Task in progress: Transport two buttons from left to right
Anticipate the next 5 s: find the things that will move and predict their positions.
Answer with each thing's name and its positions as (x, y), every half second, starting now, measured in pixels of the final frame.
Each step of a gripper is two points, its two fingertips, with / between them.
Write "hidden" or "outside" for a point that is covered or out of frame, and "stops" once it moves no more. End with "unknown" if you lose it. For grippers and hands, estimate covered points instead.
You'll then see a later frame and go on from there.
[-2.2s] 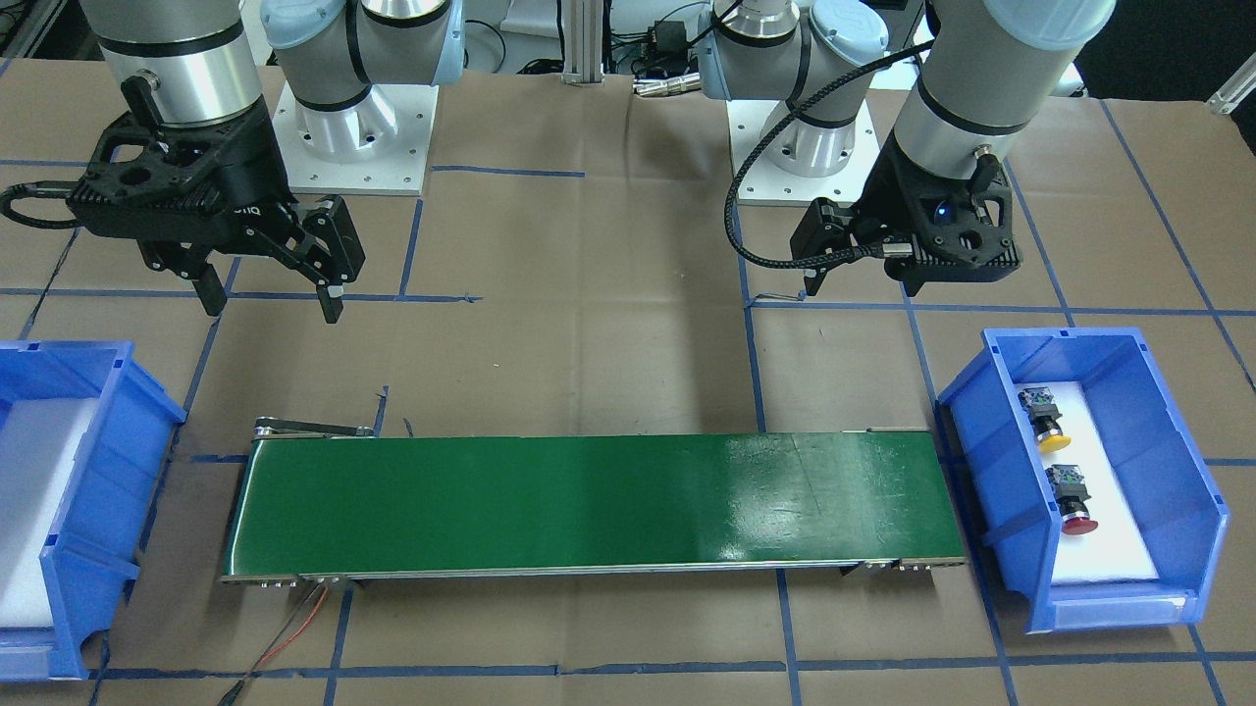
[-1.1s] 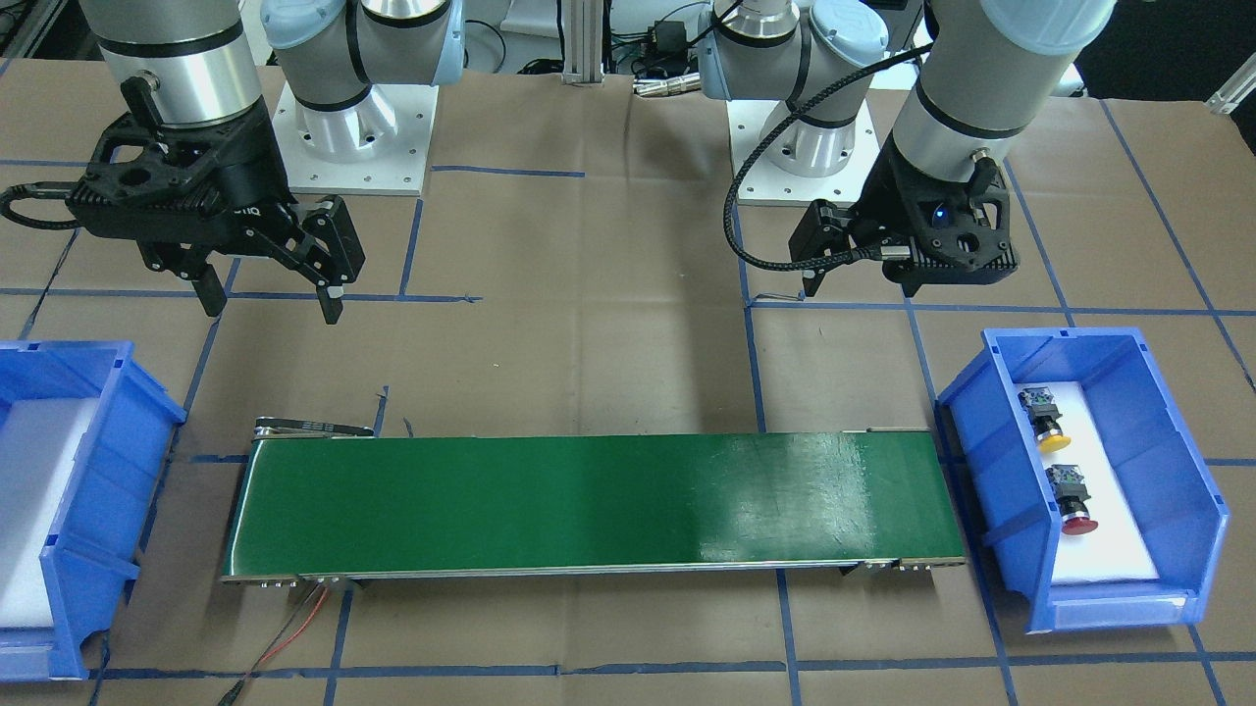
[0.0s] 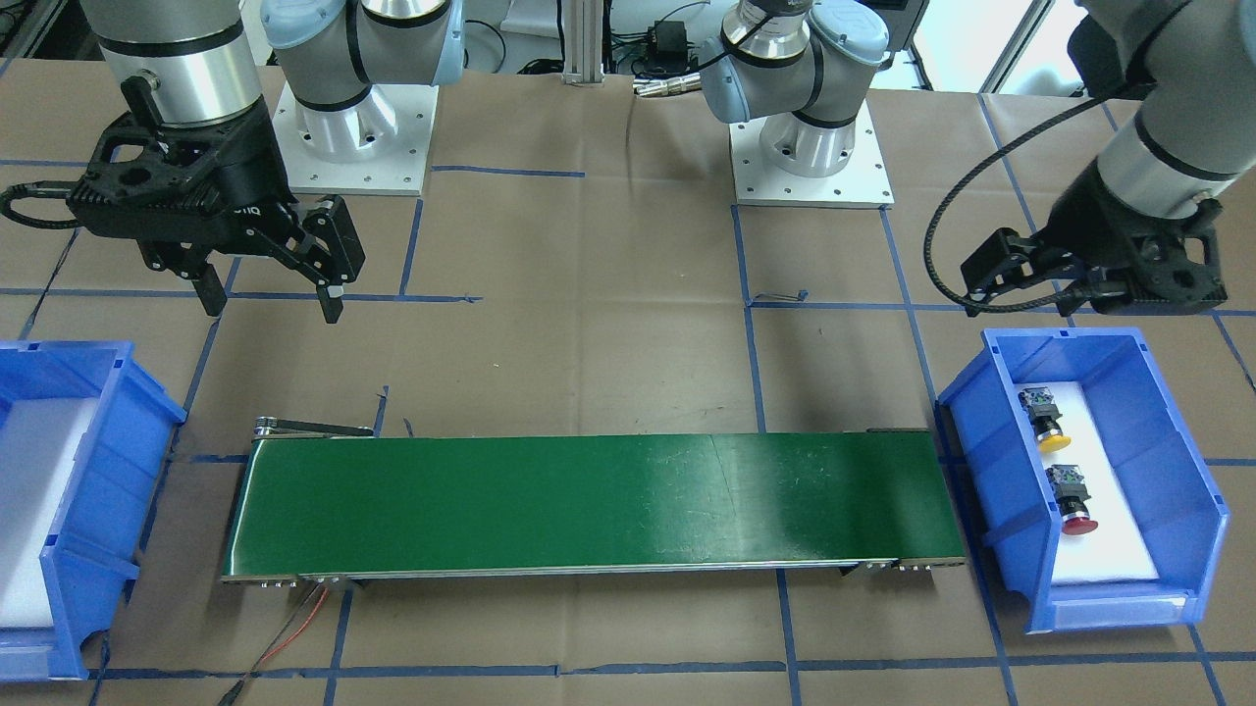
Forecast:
yellow push button: (1044, 418) (1044, 418) (1044, 418) (1044, 418) (1044, 418) (1044, 418) (1044, 418) (1044, 418) (1067, 410) (1087, 404) (1038, 416)
robot's left gripper: (1063, 310)/(979, 309) (1159, 315)/(1081, 309) (1189, 337)/(1114, 331) (1158, 376)/(1088, 371) (1112, 394)/(1045, 390) (1082, 409)/(1019, 407) (1074, 419)/(1011, 416) (1057, 419)/(1020, 419) (1067, 419)/(1038, 419) (1110, 403)/(1078, 402) (1162, 394)/(1125, 392)

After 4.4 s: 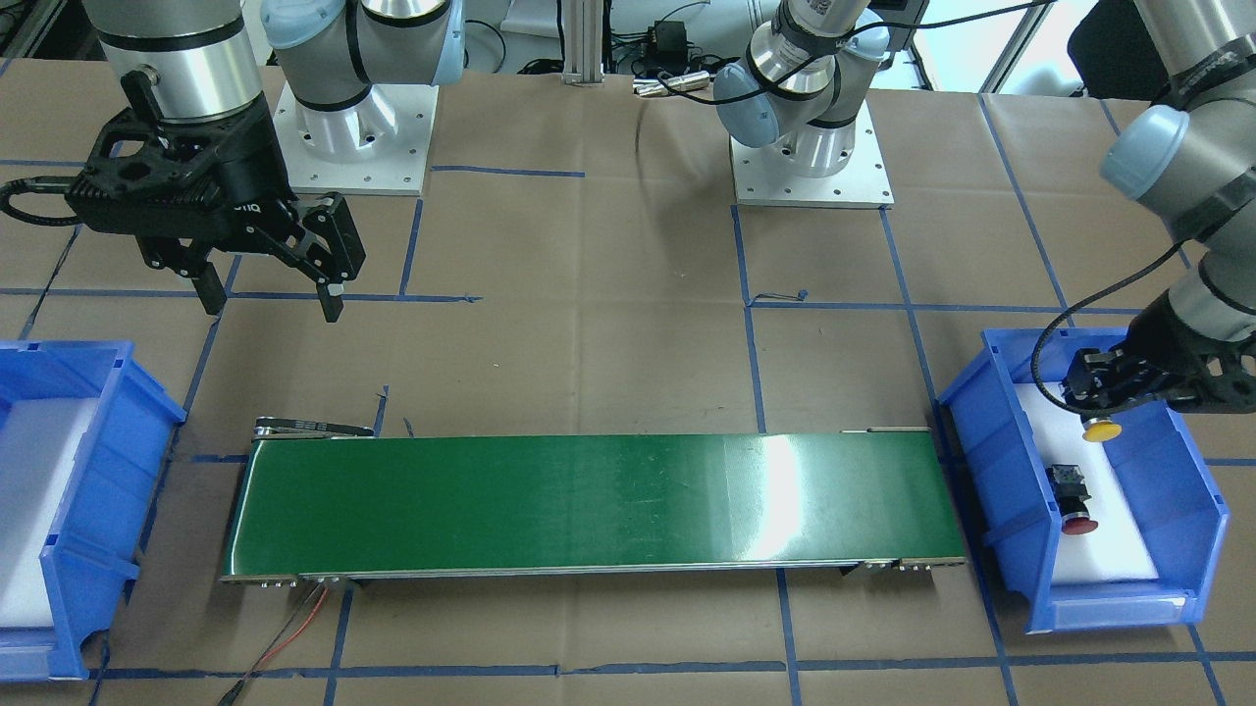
yellow push button: (1093, 402) (1044, 415) (994, 428) (945, 441) (872, 480) (846, 488) (831, 489) (815, 490) (798, 490) (779, 490) (759, 490)
robot's left gripper: (1102, 406)/(1071, 405) (1163, 392)/(1127, 390) (1071, 430)/(1032, 427) (925, 437)/(888, 436) (882, 474)/(847, 473) (868, 484)/(834, 483) (904, 482)/(828, 481) (947, 439)/(861, 438) (1000, 423)/(911, 422) (1110, 428)/(1026, 425) (1189, 423)/(1111, 416)

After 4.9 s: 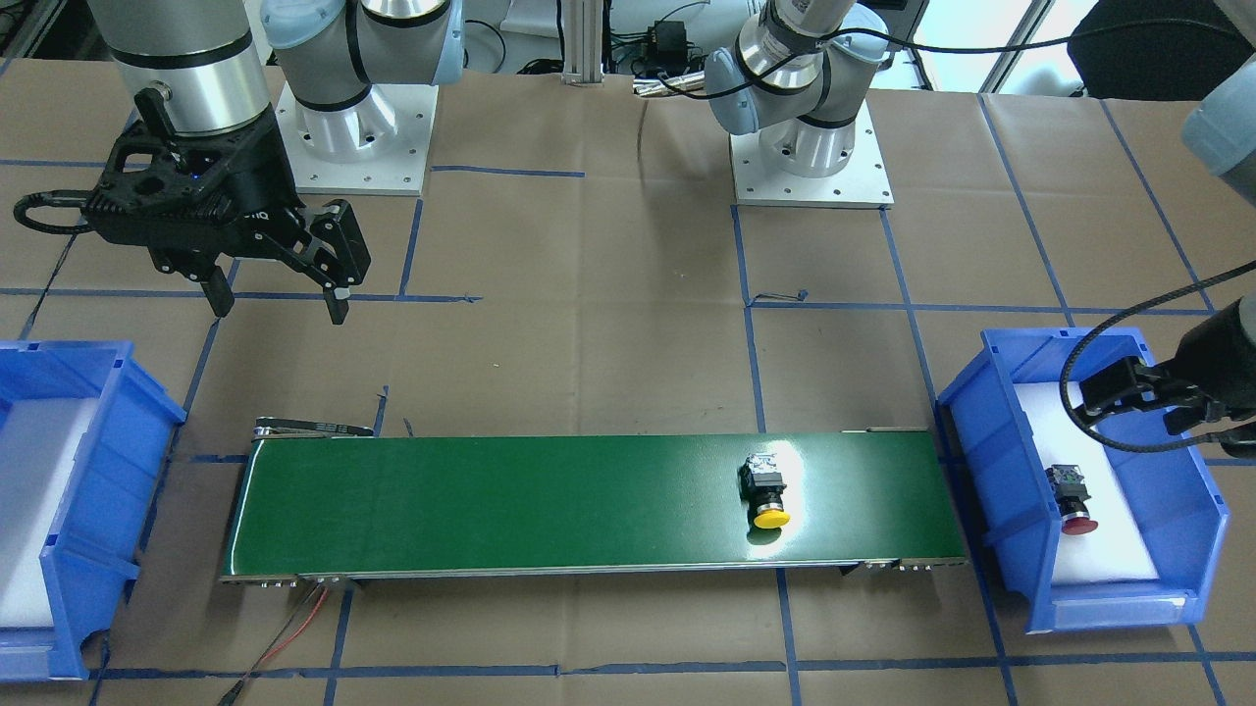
yellow push button: (765, 490) (744, 490) (723, 490) (705, 491) (690, 492) (667, 493) (643, 494) (621, 494) (601, 494) (580, 495) (559, 495)
red push button: (1071, 498) (1071, 498) (1071, 498) (1071, 498) (1073, 498) (1090, 493) (1106, 488) (1115, 475) (1119, 455) (1063, 454) (977, 462)
robot's left gripper: (1179, 423)/(1098, 416) (1187, 446)/(1111, 439) (1155, 471)/(1083, 464) (1119, 481)/(1049, 475) (1107, 498)/(1039, 493) (1094, 508)/(1048, 504) (1108, 507)/(1082, 504) (1156, 471)/(1129, 468) (1155, 455)/(1126, 452) (1050, 470)/(1021, 469) (931, 468)/(902, 470)
robot's right gripper: (339, 319)/(232, 312) (339, 319)/(232, 312) (338, 319)/(232, 312) (338, 319)/(232, 312) (339, 321)/(233, 314) (335, 337)/(230, 329) (347, 367)/(247, 359) (359, 389)/(262, 382) (373, 461)/(277, 456) (405, 487)/(312, 487) (421, 488)/(330, 491)

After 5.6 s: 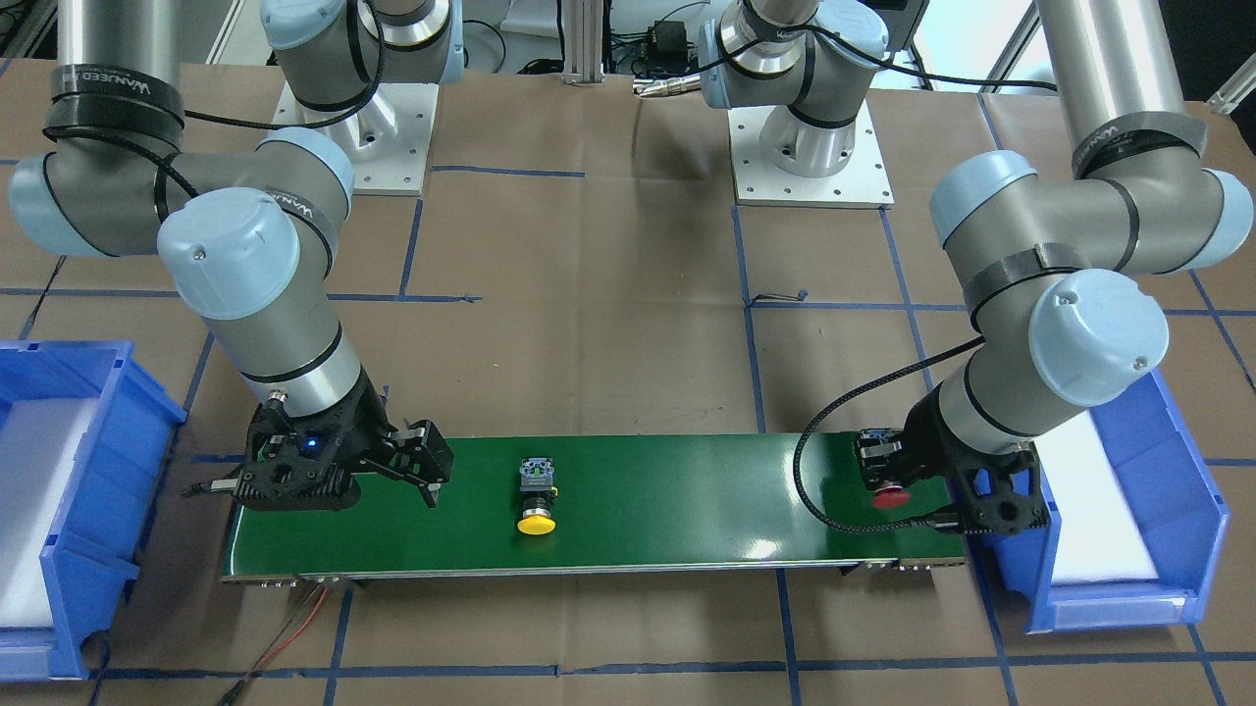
yellow push button: (536, 496) (516, 496) (495, 497) (474, 498) (455, 498) (438, 498) (420, 499) (370, 494) (245, 476) (120, 459) (43, 423)
red push button: (883, 471) (871, 485) (862, 487) (854, 488) (837, 488) (821, 488) (804, 490) (790, 490) (770, 490) (750, 490) (731, 490)
robot's left gripper: (896, 477)/(869, 479) (883, 490)/(857, 491) (888, 495)/(859, 497) (932, 494)/(862, 497) (964, 448)/(879, 452) (956, 352)/(866, 358) (932, 311)/(841, 316) (922, 305)/(832, 310) stops
robot's right gripper: (432, 501)/(345, 503) (433, 499)/(347, 502) (439, 490)/(356, 493) (443, 491)/(361, 495) (446, 491)/(366, 494) (448, 490)/(369, 492) (451, 482)/(374, 484) (439, 484)/(391, 485) (400, 479)/(363, 479) (183, 441)/(140, 441) (10, 407)/outside

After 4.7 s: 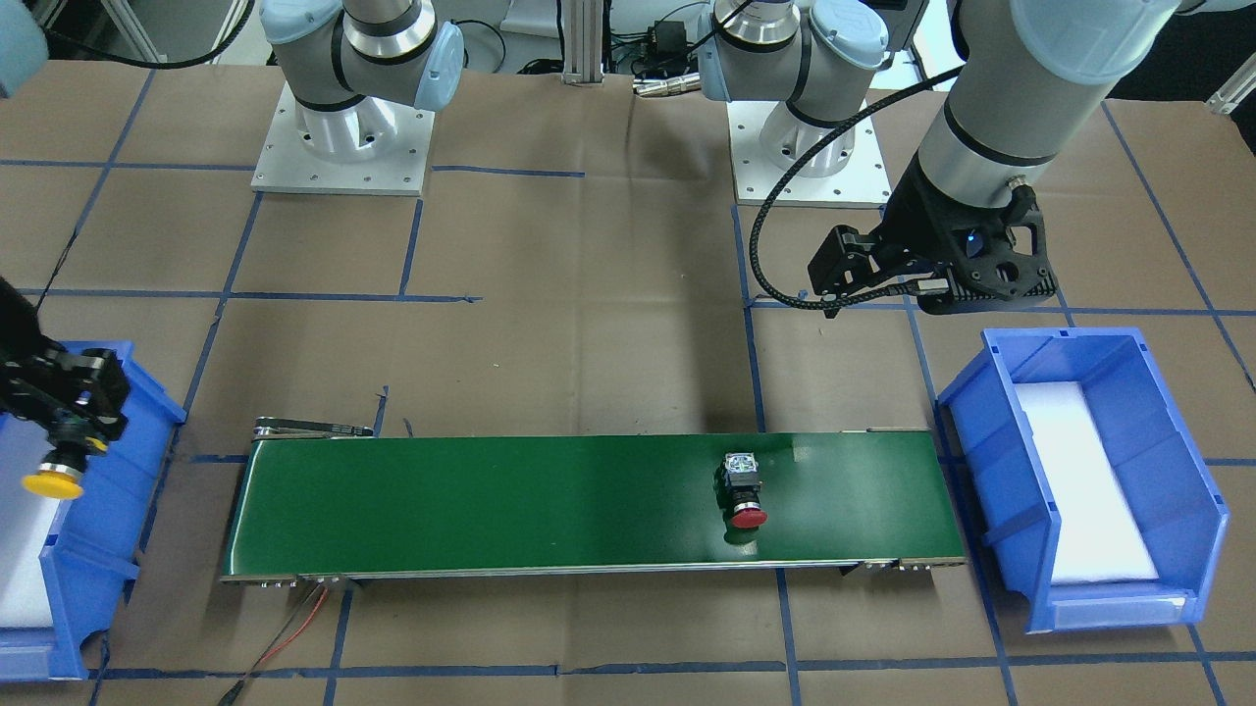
yellow push button: (65, 451) (26, 400) (6, 387) (25, 450) (37, 453) (50, 453) stops
red push button: (742, 490) (722, 490) (702, 491) (684, 492) (669, 492) (654, 492) (638, 493) (620, 493) (602, 494) (584, 494) (567, 494)
robot's right gripper: (84, 427)/(39, 427) outside (22, 389)/outside (49, 431)/(11, 435) (79, 442)/(44, 446) (88, 438)/(47, 442) (76, 433)/outside outside (26, 400)/outside (85, 397)/outside (159, 403)/(44, 399)

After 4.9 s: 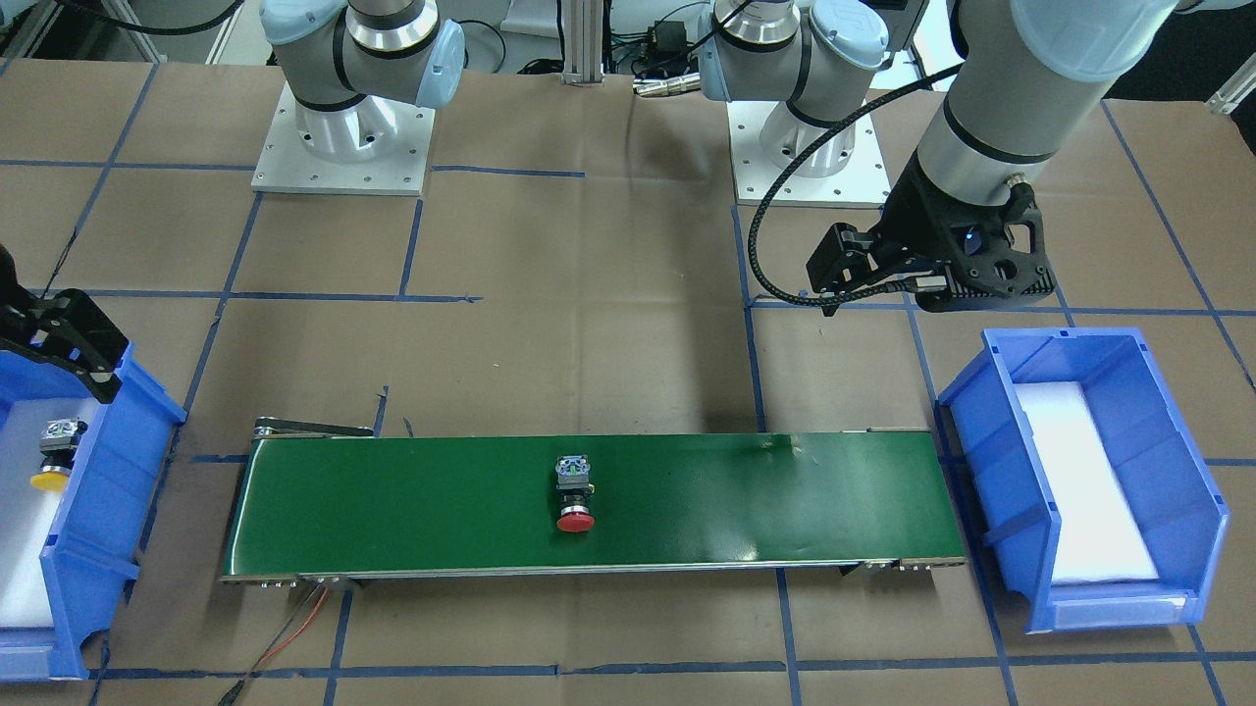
red push button: (573, 494) (551, 494) (529, 494) (509, 495) (489, 496) (469, 496) (450, 497) (434, 497) (408, 503) (345, 524) (300, 539)
robot's right gripper: (126, 399)/(11, 393) (273, 407)/(163, 406) (355, 406)/(250, 404) (361, 409)/(258, 408) (396, 450)/(303, 451) (430, 511)/(344, 514) (458, 516)/(377, 517) (470, 497)/(392, 497) (437, 502)/(398, 502) (381, 528)/(338, 526) (227, 546)/(174, 545)

